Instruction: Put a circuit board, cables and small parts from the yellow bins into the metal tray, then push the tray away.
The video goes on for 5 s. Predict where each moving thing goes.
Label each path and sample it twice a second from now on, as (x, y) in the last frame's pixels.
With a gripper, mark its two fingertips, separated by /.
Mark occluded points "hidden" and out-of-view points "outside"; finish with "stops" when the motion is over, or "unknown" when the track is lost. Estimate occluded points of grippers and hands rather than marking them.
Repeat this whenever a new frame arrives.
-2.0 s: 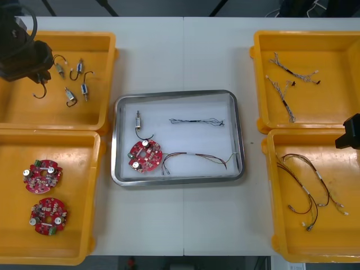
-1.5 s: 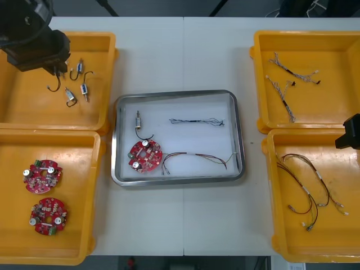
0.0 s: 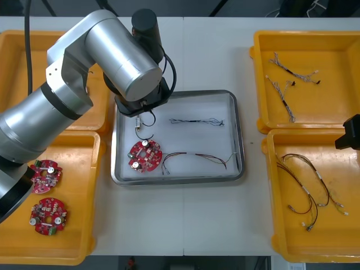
small solenoid with black wire: (150, 110) (150, 117) (151, 123) stops
left gripper: (144, 107)/(152, 104) (145, 115)/(153, 111) (146, 121)/(154, 118) (147, 122)/(155, 119) (145, 122)/(157, 117) (132, 110)/(148, 105) (80, 100)/(104, 92) (15, 93)/(43, 86) (0, 129)/(13, 123) (0, 153)/(14, 148) (0, 165)/(13, 161)
right gripper: (336, 146)/(345, 125) (336, 146)/(345, 125) (336, 146)/(345, 125) (336, 146)/(345, 125) (336, 146)/(345, 125) (336, 147)/(344, 126) (327, 151)/(335, 131) (292, 149)/(297, 129) (248, 158)/(247, 140) (208, 167)/(210, 150) (185, 181)/(187, 164)

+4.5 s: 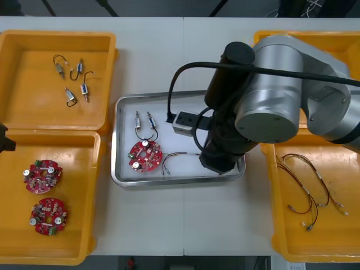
small solenoid with black wire: (152, 124) (152, 124) (152, 124) (153, 123) (152, 125) (151, 124) (151, 119) (156, 102) (164, 83) (167, 68) (166, 55)
metal tray: (178, 138) (178, 138) (178, 138) (178, 137) (178, 138) (178, 137) (177, 130) (181, 114) (187, 94) (188, 79) (187, 65)
left gripper: (0, 153)/(14, 148) (0, 165)/(13, 161) (0, 163)/(9, 158) stops
right gripper: (208, 167)/(210, 150) (185, 181)/(187, 164) (180, 186)/(181, 170) (179, 189)/(181, 174) (180, 187)/(181, 177) (180, 183)/(181, 178) (180, 176)/(180, 172) (179, 157)/(179, 153) (179, 135)/(180, 131) (181, 118)/(181, 114) (181, 103)/(182, 98)

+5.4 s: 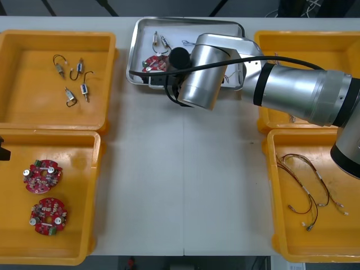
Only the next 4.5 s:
right gripper: (182, 90)/(183, 86) (182, 93)/(184, 84) (182, 97)/(185, 83) (197, 100)/(200, 83) (232, 101)/(234, 83) (281, 103)/(281, 84) (318, 114)/(324, 94) (329, 133)/(336, 112) (335, 141)/(342, 121) (336, 141)/(343, 121)

